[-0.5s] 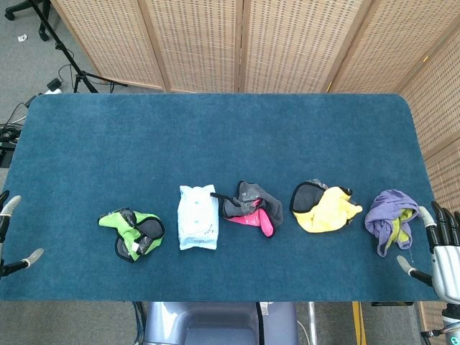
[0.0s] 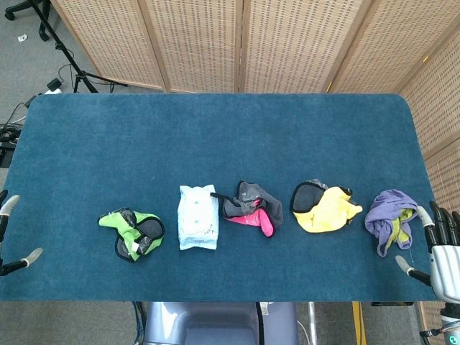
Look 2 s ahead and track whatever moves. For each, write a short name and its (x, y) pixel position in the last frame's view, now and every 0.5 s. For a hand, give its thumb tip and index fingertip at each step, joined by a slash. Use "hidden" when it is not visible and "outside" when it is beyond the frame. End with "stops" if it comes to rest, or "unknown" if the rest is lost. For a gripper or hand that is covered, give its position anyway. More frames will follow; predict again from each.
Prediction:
right robot hand: (398, 257)/(418, 207) (400, 244)/(405, 206) (372, 241)/(354, 212) (350, 232)/(332, 208) (348, 228)/(333, 206)

